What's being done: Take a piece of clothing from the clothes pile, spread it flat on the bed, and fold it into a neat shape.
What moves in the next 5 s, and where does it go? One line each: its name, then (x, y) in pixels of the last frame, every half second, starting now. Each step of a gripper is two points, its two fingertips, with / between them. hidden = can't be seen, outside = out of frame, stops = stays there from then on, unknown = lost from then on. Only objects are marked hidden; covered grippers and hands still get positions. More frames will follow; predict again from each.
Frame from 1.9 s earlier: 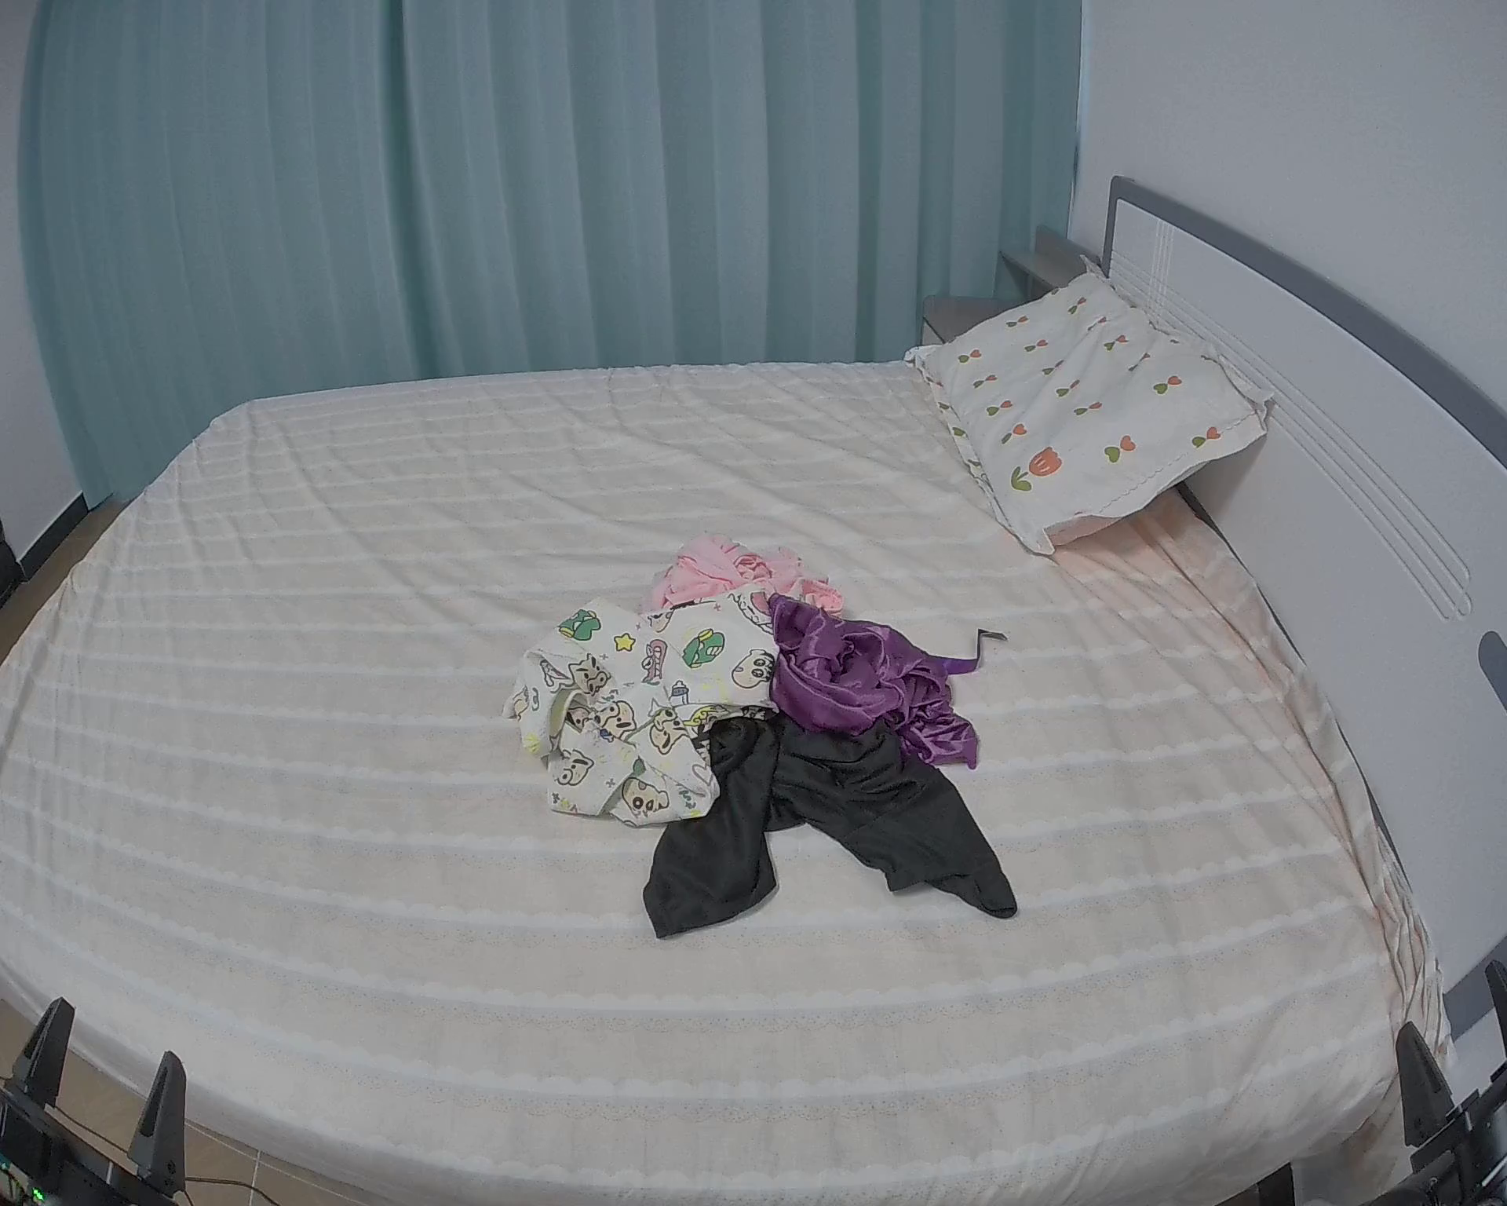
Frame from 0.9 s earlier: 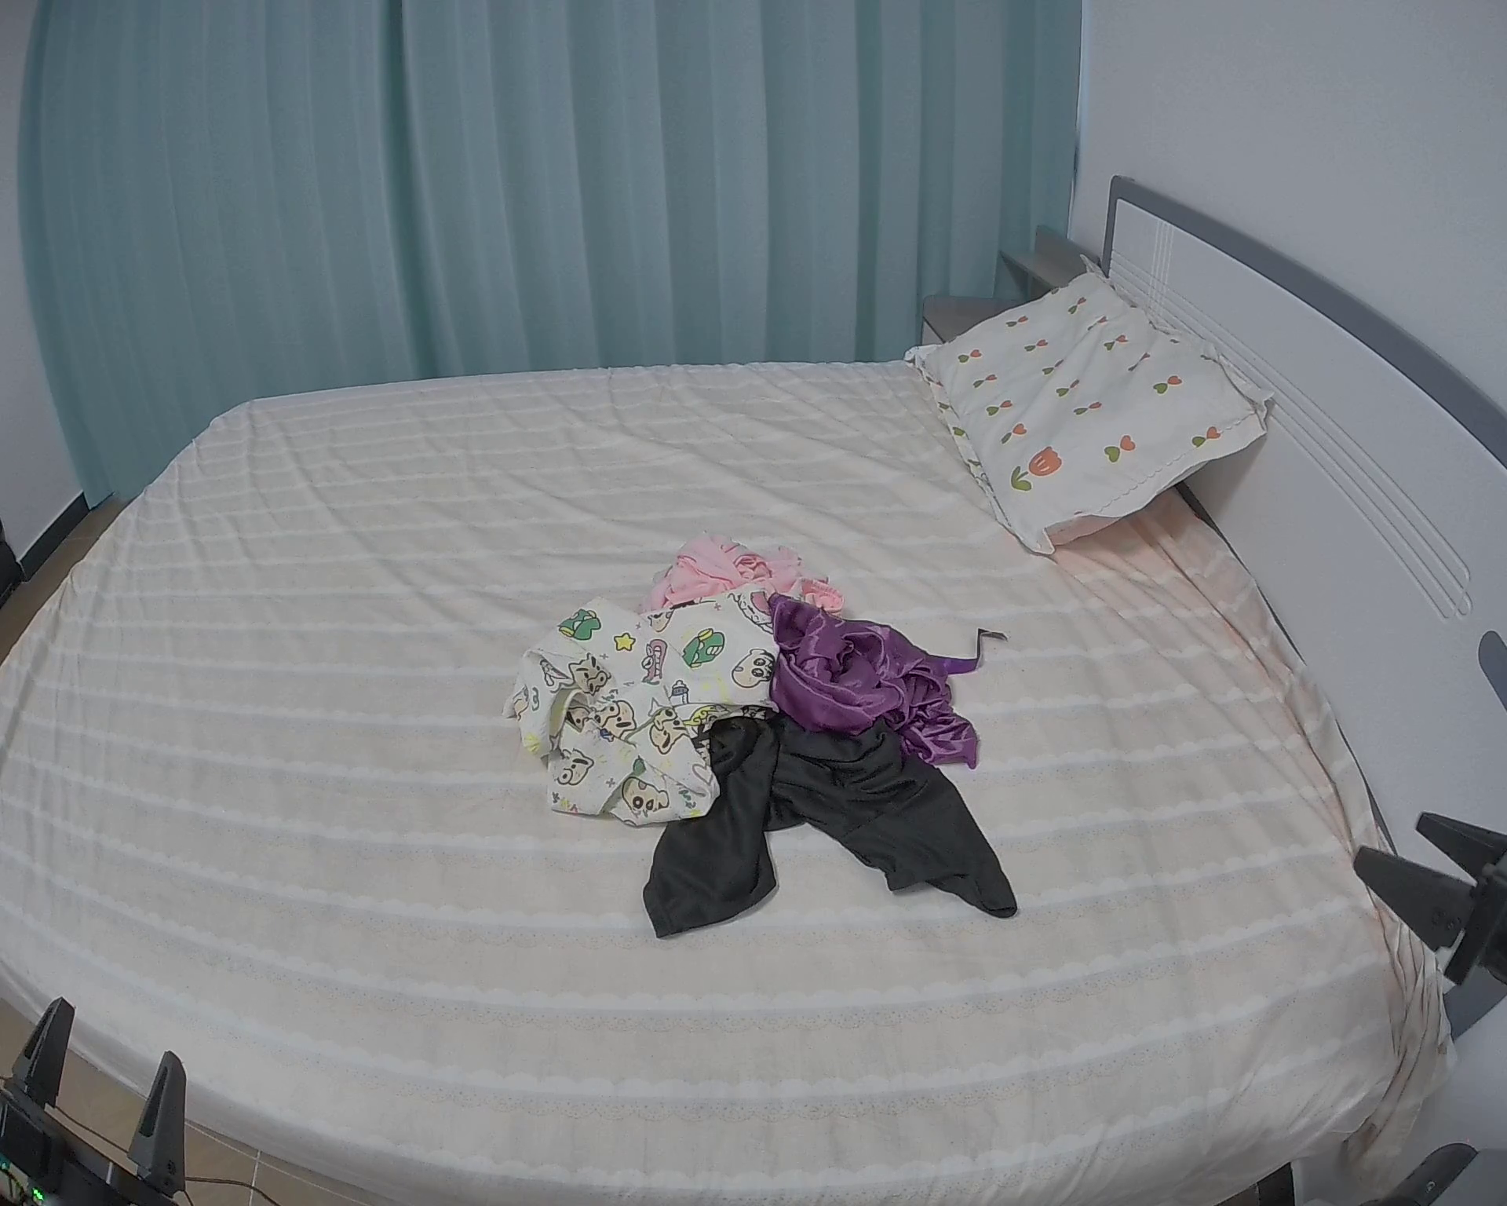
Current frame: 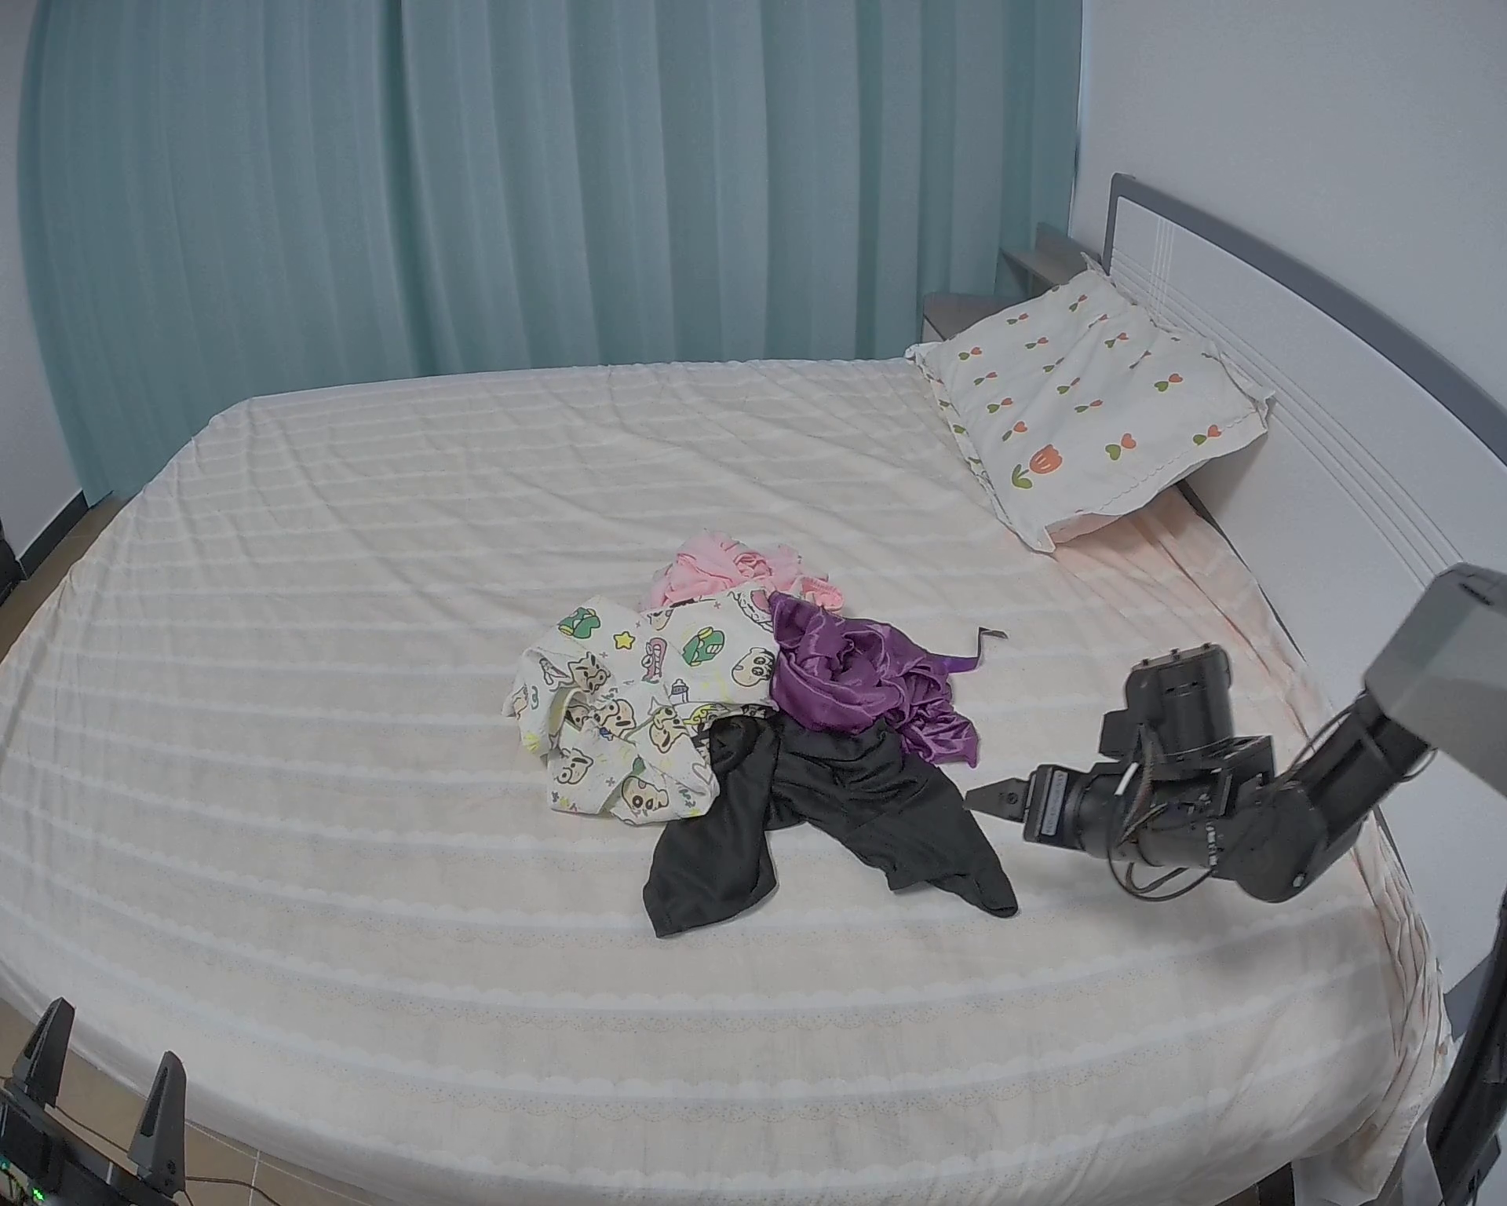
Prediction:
black T-shirt: (819, 815) (819, 815) (819, 815) (819, 815) (819, 815) (819, 815) (818, 815) (816, 815) (814, 799) (814, 758) (813, 717)
robot's left gripper: (67, 1004)/(170, 1055) (67, 1004)/(171, 1055) (67, 1004)/(171, 1055) (61, 997)/(162, 1047) (85, 885)/(183, 968) (313, 888)/(416, 935) (490, 885)/(597, 883) (640, 877)/(742, 856) (674, 899)/(743, 885) (686, 836)/(693, 833) (571, 528)/(577, 522)
robot's right gripper: (974, 794)/(1064, 816) (923, 824)/(1011, 843) (905, 855)/(978, 868) (954, 870)/(960, 873) (956, 854)/(961, 859) (953, 859)/(958, 864) (947, 862)/(952, 867) (943, 866)/(948, 871) (937, 858)/(942, 863) (944, 812)/(948, 816) (1051, 496)/(1053, 503)

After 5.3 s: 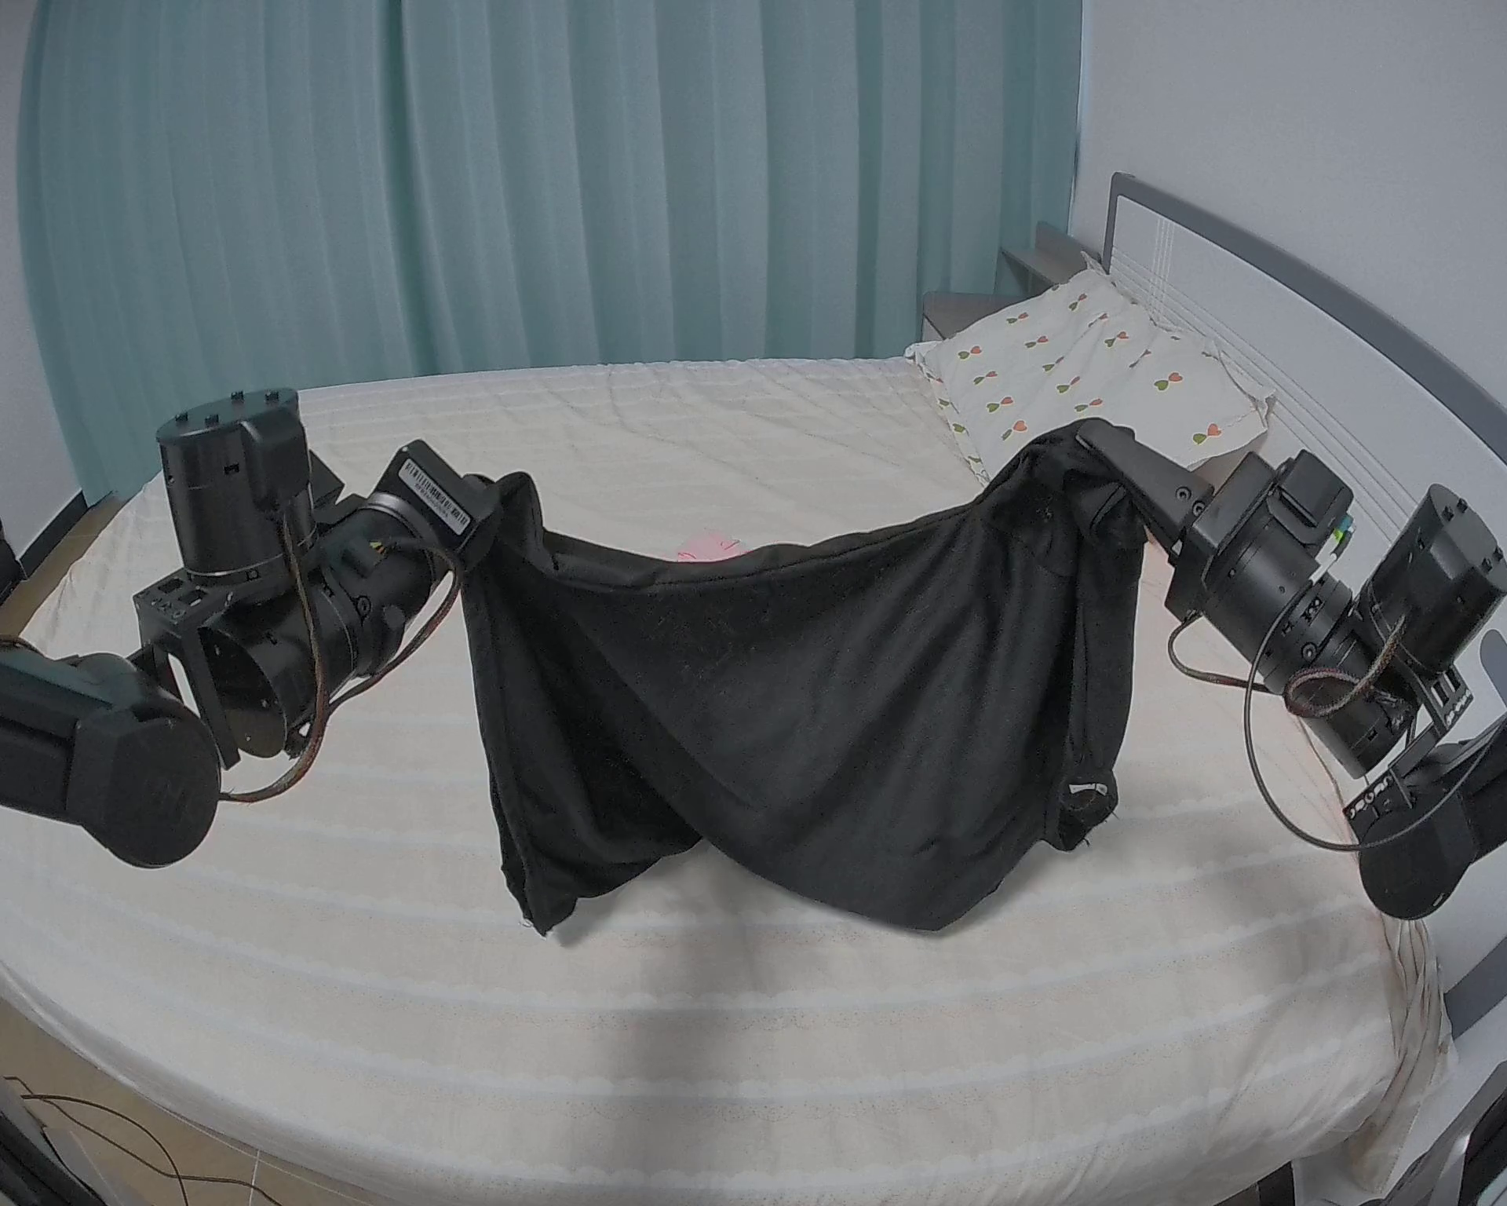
black T-shirt: (812, 692) (807, 747) (815, 777) (812, 777) (823, 770) (837, 789) (831, 801) (824, 808) (819, 813) stops
robot's left gripper: (470, 501)/(475, 494) (485, 624)/(490, 617) (496, 676)/(500, 668) (484, 673)/(488, 666) (453, 656)/(457, 648) (445, 658)/(449, 650) (440, 661)/(444, 654) (434, 656)/(438, 648) (428, 656)/(432, 648) (477, 696)/(481, 688) (482, 741)/(487, 733)
robot's right gripper: (1088, 434)/(1089, 441) (1020, 580)/(1022, 586) (1004, 617)/(1006, 622) (994, 617)/(996, 623) (965, 601)/(967, 606) (959, 605)/(961, 610) (951, 609)/(954, 614) (950, 610)/(952, 615) (952, 609)/(954, 614) (983, 643)/(986, 648) (1091, 680)/(1091, 684)

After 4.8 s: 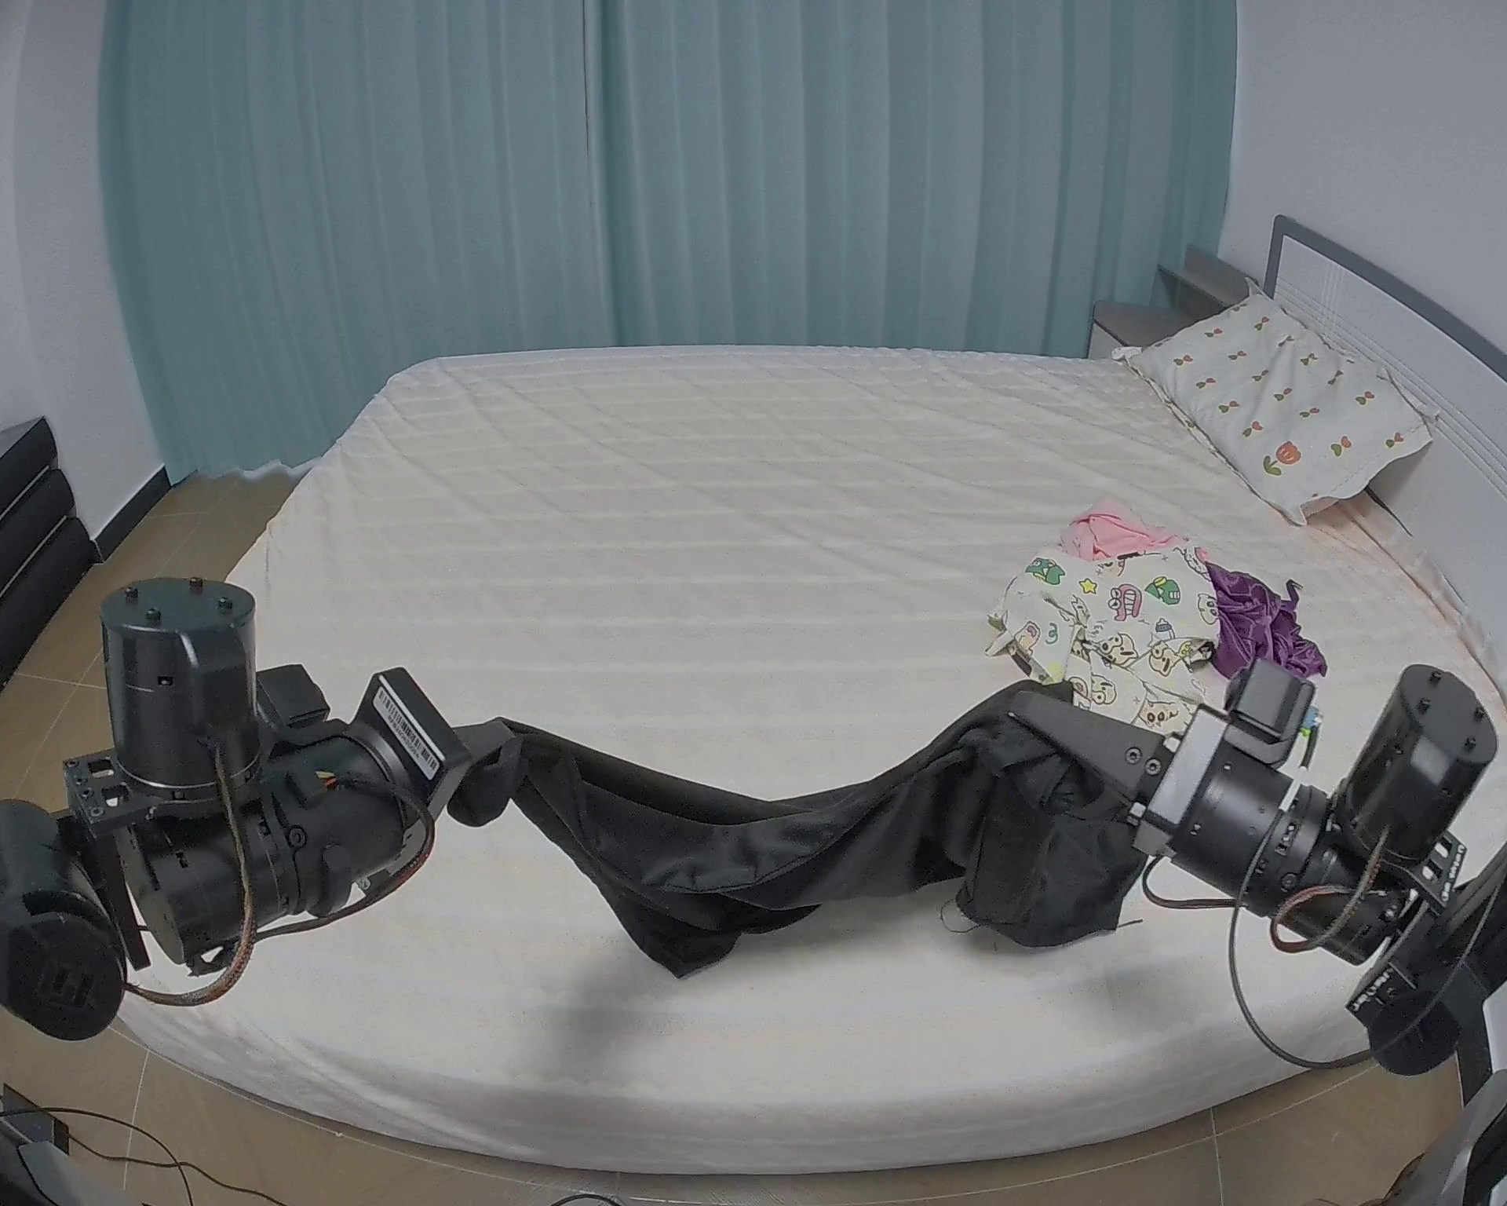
black T-shirt: (824, 836) (822, 761) (835, 690) (829, 697) (812, 738) (809, 822) (812, 884) (818, 914) (824, 945) stops
robot's left gripper: (501, 744)/(506, 737) (409, 647)/(413, 638) (328, 520)/(331, 508) (423, 554)/(428, 545) (486, 561)/(490, 553) (532, 589)/(536, 583) (556, 665)/(560, 659) (509, 738)/(563, 656) (478, 774)/(531, 693) (468, 830)/(515, 739) (468, 842)/(514, 747)
robot's right gripper: (1021, 701)/(1023, 705) (1218, 588)/(1214, 594) (1282, 103)/(1279, 116) (1108, 223)/(1110, 232) (1052, 346)/(1055, 353) (1026, 426)/(1029, 432) (993, 516)/(997, 522) (967, 584)/(1029, 641) (985, 716)/(1060, 751) (968, 804)/(1053, 802) (1009, 820)/(1016, 819)

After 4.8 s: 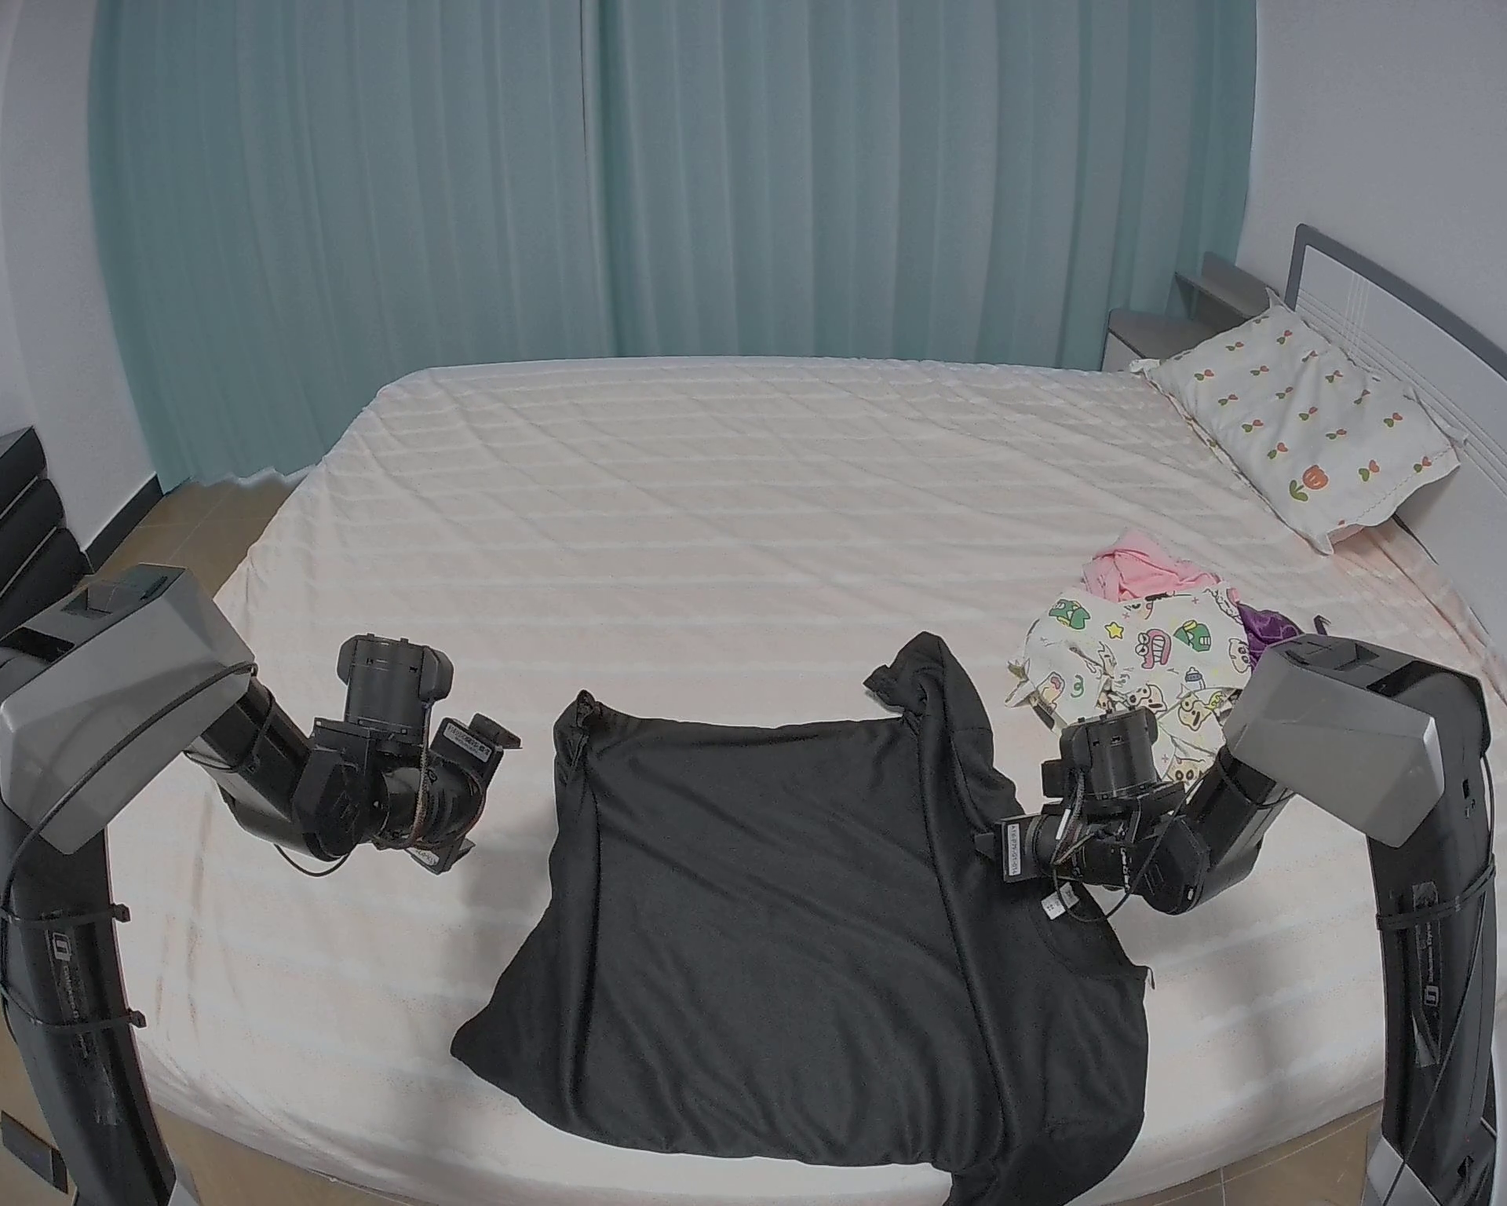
black T-shirt: (824, 945) (827, 945) (830, 945) (831, 945) (831, 945) (821, 945) (815, 945) (815, 945) (815, 952) (815, 972) (815, 987)
robot's left gripper: (469, 840)/(515, 746) (467, 854)/(514, 760) (449, 918)/(517, 841) (454, 1005)/(547, 952) (446, 1044)/(537, 1009) (448, 1097)/(454, 1096) (401, 1166)/(408, 1165) (388, 1072)/(496, 1039) (427, 938)/(515, 868) (457, 924)/(531, 841) (468, 895)/(532, 804)
robot's right gripper: (980, 837)/(1029, 829) (1052, 785)/(1058, 785) (1049, 753)/(1109, 773) (1070, 760)/(1136, 798) (1080, 777)/(1143, 817) (1084, 786)/(1147, 825) (1079, 792)/(1143, 830) (1071, 795)/(1137, 835) (1070, 814)/(1133, 861) (1064, 838)/(1127, 884) (1059, 845)/(1122, 889)

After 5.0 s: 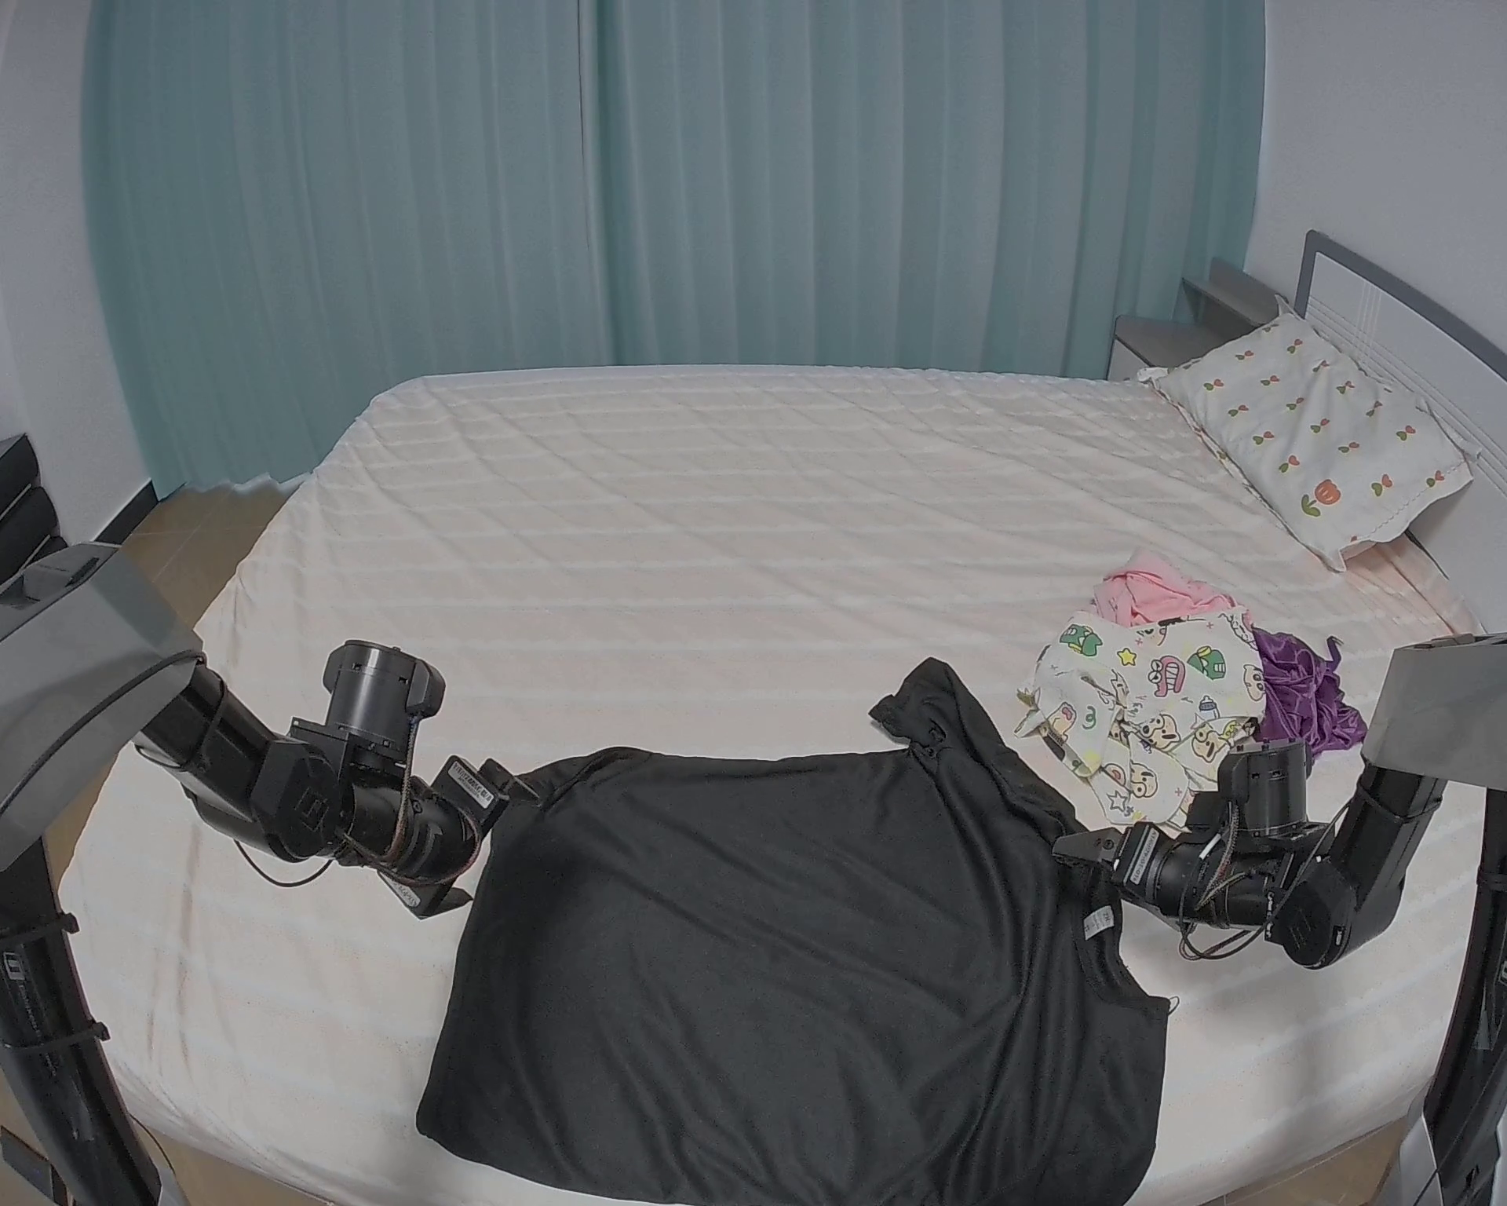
robot's left gripper: (468, 895)/(532, 804) (497, 803)/(556, 719) (517, 803)/(576, 742) (497, 755)/(501, 751) (456, 739)/(459, 735) (422, 779)/(477, 708) (413, 771)/(455, 684) (414, 813)/(456, 721) (417, 830)/(454, 734) (417, 834)/(453, 739) (417, 848)/(452, 752)
robot's right gripper: (1059, 845)/(1122, 889) (1049, 853)/(1114, 896) (1048, 850)/(1112, 895) (1048, 850)/(1113, 895) (1043, 818)/(1108, 863) (981, 794)/(1066, 820) (950, 788)/(1043, 785) (998, 768)/(1086, 770) (1051, 746)/(1132, 764) (1003, 699)/(1082, 729) (936, 686)/(1018, 711)

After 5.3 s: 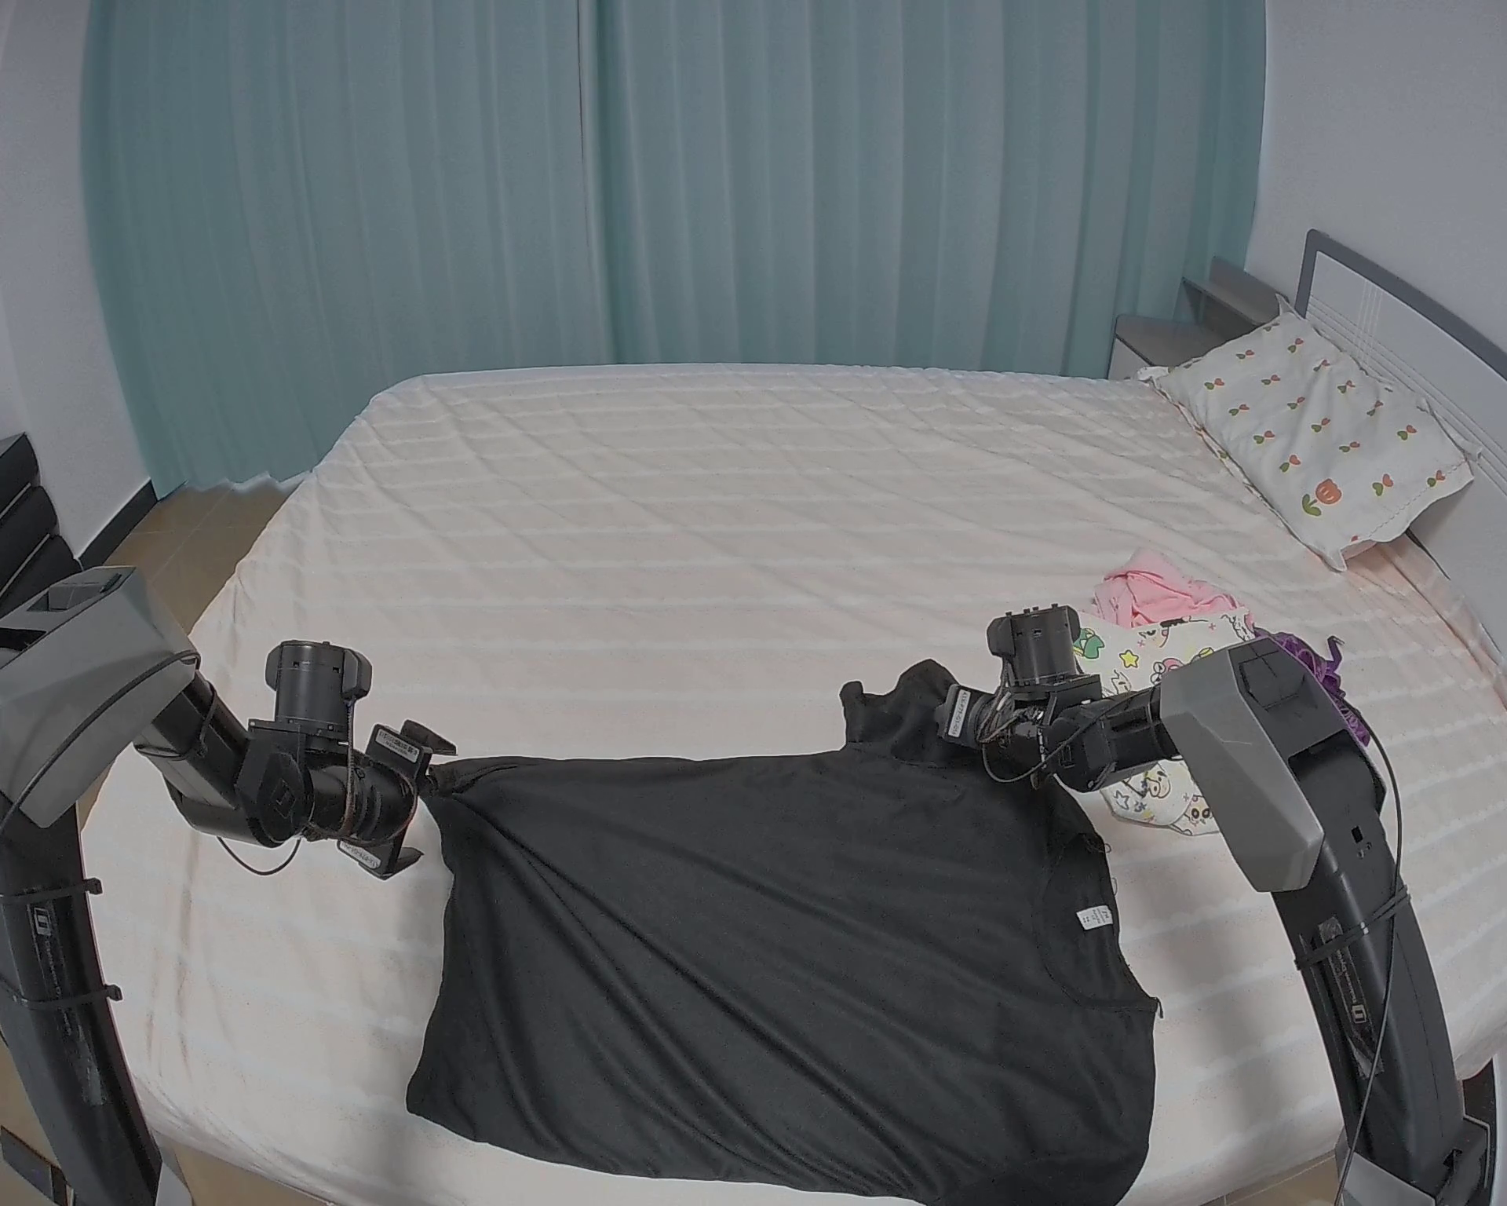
black T-shirt: (794, 973) (797, 967) (798, 966) (798, 966) (799, 964) (803, 957) (805, 952) (805, 954) (799, 934) (789, 909) (789, 916)
robot's left gripper: (417, 849)/(450, 753) (417, 850)/(450, 753) (417, 818)/(451, 722) (441, 781)/(493, 701) (473, 778)/(504, 739) (463, 730)/(466, 727) (453, 705)/(461, 694) (470, 775)/(527, 706) (484, 733)/(487, 729) (446, 700)/(449, 696) (421, 749)/(470, 676)
robot's right gripper: (944, 712)/(989, 724) (1015, 694)/(1019, 696) (1028, 700)/(1032, 703) (1029, 702)/(1032, 704) (1030, 700)/(1034, 702) (1034, 672)/(1038, 675) (1038, 655)/(1042, 657) (1033, 680)/(1036, 683) (1035, 661)/(1038, 664) (1023, 633)/(1027, 636) (995, 623)/(1060, 672)

